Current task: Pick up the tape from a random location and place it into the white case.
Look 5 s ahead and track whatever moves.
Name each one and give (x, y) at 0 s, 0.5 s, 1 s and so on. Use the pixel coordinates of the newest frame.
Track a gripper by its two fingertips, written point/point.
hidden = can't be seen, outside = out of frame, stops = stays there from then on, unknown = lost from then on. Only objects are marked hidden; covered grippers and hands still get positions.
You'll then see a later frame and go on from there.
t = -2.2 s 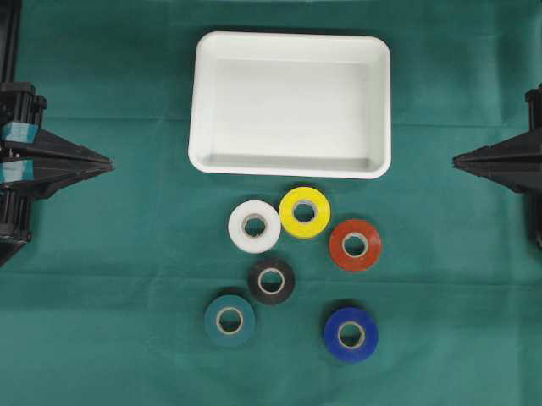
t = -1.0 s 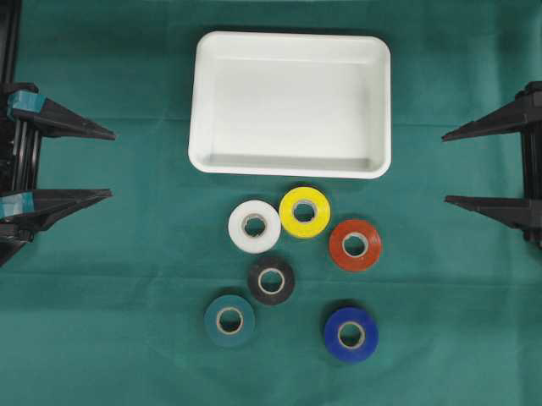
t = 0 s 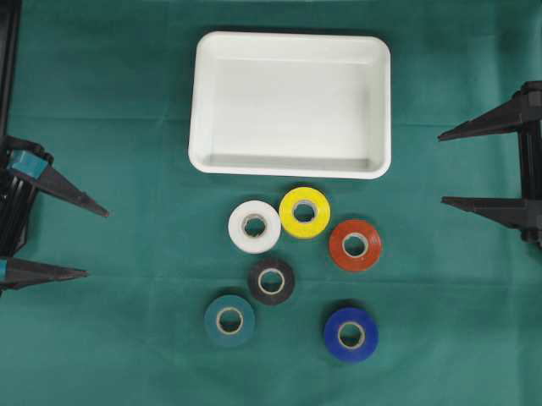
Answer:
robot's left gripper: (111, 205)/(82, 282) (120, 213)/(90, 290) (190, 253)/(159, 331) (223, 265)/(193, 344) (234, 273)/(208, 347) (228, 272)/(204, 342) (229, 271)/(205, 341) (235, 273)/(211, 343) (241, 280)/(221, 342) (241, 282)/(223, 339) (243, 275)/(227, 330)
robot's right gripper: (449, 206)/(442, 131) (448, 206)/(442, 132) (448, 206)/(442, 132) (447, 207)/(441, 132) (447, 207)/(441, 133) (445, 208)/(438, 134) (442, 208)/(436, 135) (439, 209)/(433, 136) (439, 209)/(433, 136) (434, 211)/(428, 139) (433, 211)/(427, 139)

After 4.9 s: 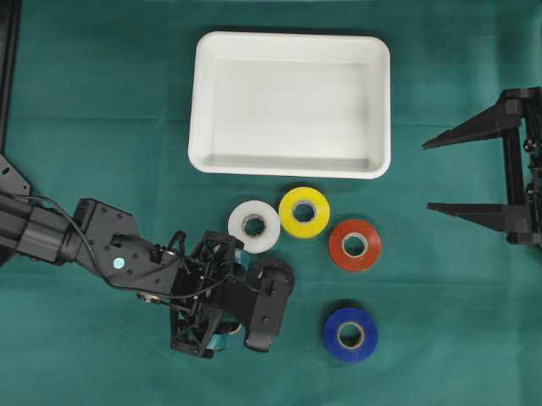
teal tape roll: (229, 321) (229, 321) (228, 321) (223, 325) (213, 333) (198, 338) (188, 336) (185, 335) (181, 334) (198, 288) (201, 179)
robot's left gripper: (242, 278)/(226, 333) (244, 273)/(230, 326) (233, 293)/(230, 305) (233, 303)/(229, 315) (225, 307)/(221, 320) (224, 306)/(219, 322) (214, 301)/(208, 318) (214, 301)/(208, 317) (208, 299)/(203, 315) (216, 262)/(212, 278) (206, 147)/(207, 162)

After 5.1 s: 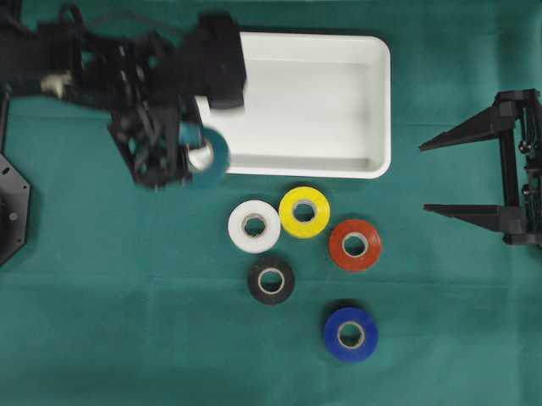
teal tape roll: (201, 156) (163, 79) (200, 76) (259, 75) (287, 74) (290, 74) (289, 79) (293, 94) (294, 104) (290, 105) (288, 111)
robot's left gripper: (200, 126)/(202, 140) (157, 54)/(162, 66) (192, 52)/(197, 65) (260, 48)/(264, 61) (286, 45)/(291, 58) (286, 46)/(290, 59) (286, 46)/(291, 59) (290, 72)/(294, 84) (289, 82)/(293, 93) (290, 86)/(293, 96) (286, 88)/(289, 99)

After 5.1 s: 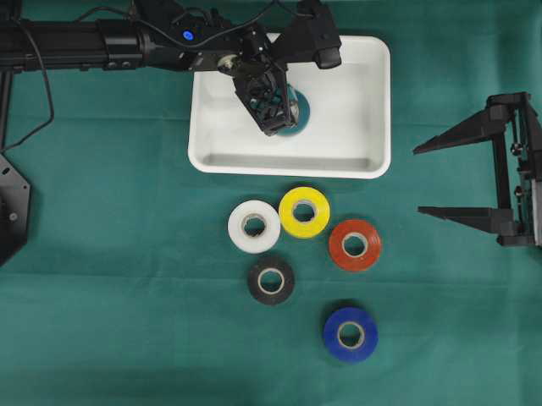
robot's left gripper: (284, 82)/(291, 105) (282, 70)/(297, 116) (284, 51)/(299, 101) (283, 55)/(297, 107) (312, 142)/(312, 200) (276, 136)/(276, 196) (197, 127)/(197, 192) (132, 135)/(131, 199) (117, 145)/(115, 206) stops

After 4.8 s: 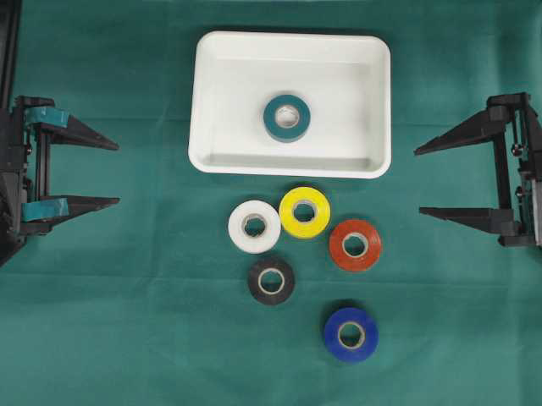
robot's right gripper: (424, 215)/(418, 146) (415, 217)/(410, 149) (395, 219)/(389, 150) (361, 220)/(356, 152) (315, 221)/(311, 153) (319, 228)/(316, 163) (327, 236)/(327, 176) (327, 237)/(327, 177) (327, 237)/(327, 177) (324, 239)/(324, 180) (307, 248)/(308, 194)

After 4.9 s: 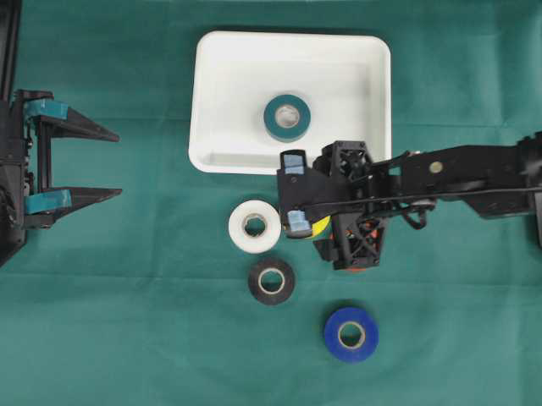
yellow tape roll: (304, 212) (304, 212) (304, 212) (304, 212) (304, 212) (306, 203) (313, 191) (320, 179) (321, 180) (322, 177) (322, 172)
robot's right gripper: (311, 246)/(311, 190) (302, 253)/(302, 201) (300, 256)/(300, 209) (299, 242)/(299, 223) (300, 242)/(300, 222) (301, 233)/(301, 213) (306, 224)/(306, 202) (316, 216)/(316, 192) stops

